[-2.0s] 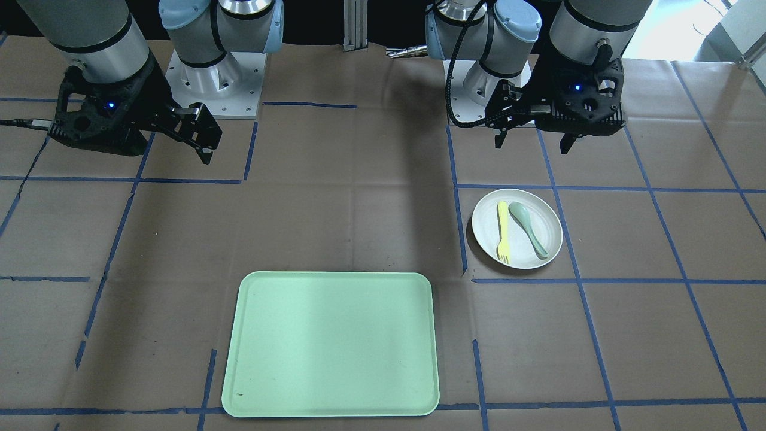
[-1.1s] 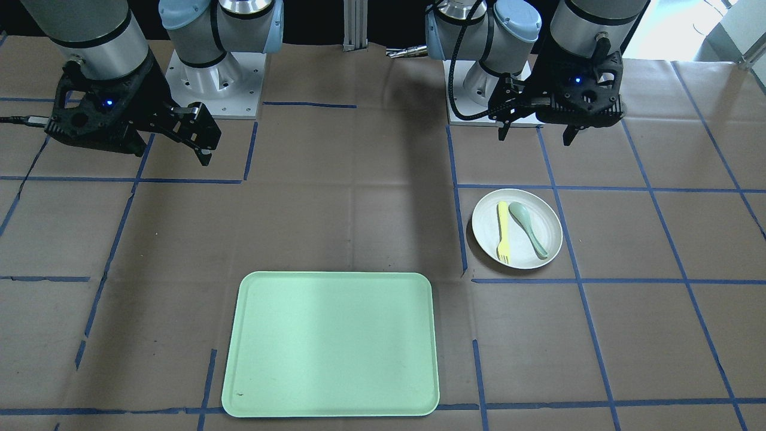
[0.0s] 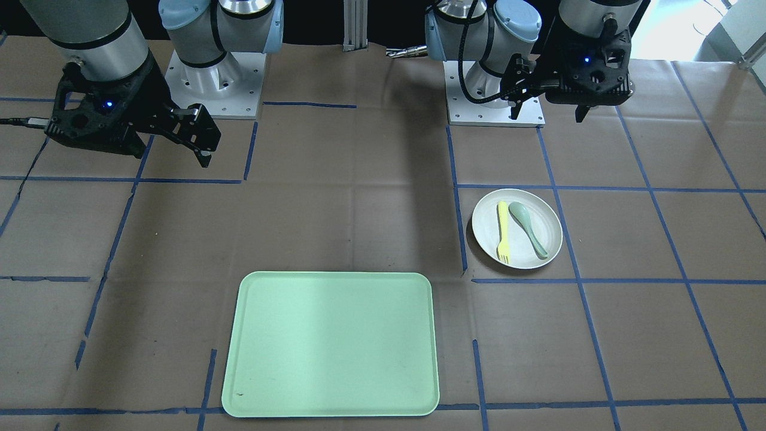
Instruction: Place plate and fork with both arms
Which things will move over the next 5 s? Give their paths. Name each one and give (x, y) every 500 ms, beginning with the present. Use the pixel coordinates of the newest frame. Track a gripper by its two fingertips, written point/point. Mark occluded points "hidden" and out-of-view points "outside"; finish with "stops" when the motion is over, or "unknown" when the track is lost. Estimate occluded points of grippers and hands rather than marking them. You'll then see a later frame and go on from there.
white round plate: (517, 229) (517, 229) (517, 229) (517, 229) (517, 229) (517, 229) (517, 229) (516, 229) (514, 230) (510, 234) (499, 244)
yellow plastic fork: (503, 232) (503, 232) (503, 232) (503, 232) (503, 232) (503, 232) (503, 232) (502, 233) (500, 233) (496, 238) (484, 249)
grey-green spoon: (527, 227) (527, 227) (527, 227) (527, 227) (527, 227) (527, 227) (527, 227) (526, 228) (525, 228) (522, 232) (511, 241)
robot's left gripper: (574, 120)/(516, 117) (591, 128)/(534, 123) (621, 178)/(571, 170) (610, 229)/(567, 221) (589, 232)/(554, 225) (573, 227)/(543, 221) (564, 227)/(543, 223) (556, 227)/(548, 226) (554, 228)/(550, 228) (548, 231)/(547, 231) (546, 232)/(545, 232)

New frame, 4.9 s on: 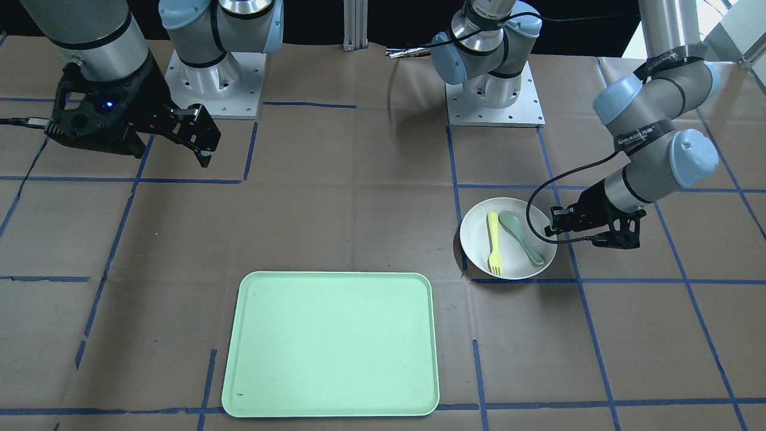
white round plate: (507, 238) (477, 257) (447, 275) (412, 298) (371, 327) (336, 352) stops
yellow plastic fork: (493, 243) (463, 263) (433, 282) (398, 305) (358, 334) (324, 358) stops
grey-green spoon: (519, 236) (490, 253) (460, 269) (426, 290) (388, 316) (354, 339) stops
robot's left gripper: (547, 232)/(546, 232) (539, 232)/(538, 231) (501, 248)/(499, 248) (450, 290)/(449, 290) (412, 322)/(411, 322) (385, 329)/(383, 330) (392, 323)/(375, 327) (416, 297)/(375, 301) (463, 232)/(415, 232) (525, 139)/(473, 139) (552, 103)/(499, 103)
robot's right gripper: (205, 165)/(145, 157) (205, 165)/(145, 157) (205, 165)/(145, 157) (205, 165)/(146, 157) (205, 165)/(146, 157) (205, 165)/(145, 157) (205, 165)/(145, 157) (205, 165)/(145, 157) (205, 167)/(145, 158) (214, 191)/(152, 186) (243, 212)/(180, 210)

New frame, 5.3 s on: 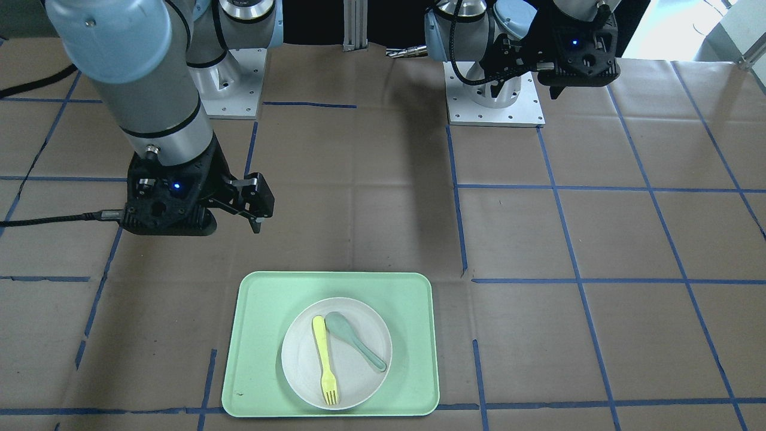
robot's left gripper: (548, 97)/(495, 95) (539, 108)/(486, 103) (539, 115)/(486, 107) (543, 121)/(490, 113) (543, 129)/(490, 121) (543, 127)/(490, 122) stops
robot's right gripper: (257, 229)/(193, 229) (303, 283)/(241, 287) (328, 323)/(270, 332) (348, 343)/(297, 355) (351, 348)/(303, 361) (348, 354)/(302, 365) (342, 354)/(309, 362) (335, 351)/(311, 356) (336, 351)/(314, 356) (332, 352)/(320, 356) (329, 355)/(320, 357)

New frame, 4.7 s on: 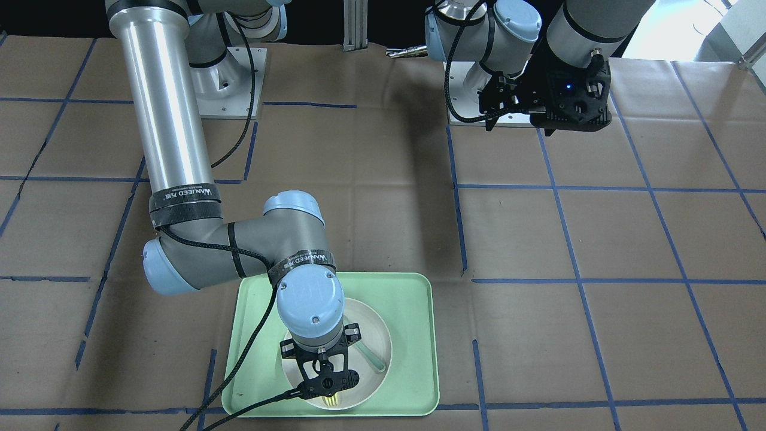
yellow plastic fork: (324, 359) (305, 358) (286, 357) (268, 355) (262, 354) (255, 352) stops
robot's right gripper: (330, 353)/(321, 356) (328, 356)/(319, 358) (320, 345)/(310, 347) (272, 342)/(261, 343) (260, 337)/(250, 336) (264, 343)/(254, 343) (265, 343)/(250, 342) (273, 340)/(225, 336) (255, 306)/(201, 302) (213, 214)/(154, 211) (213, 158)/(153, 154)

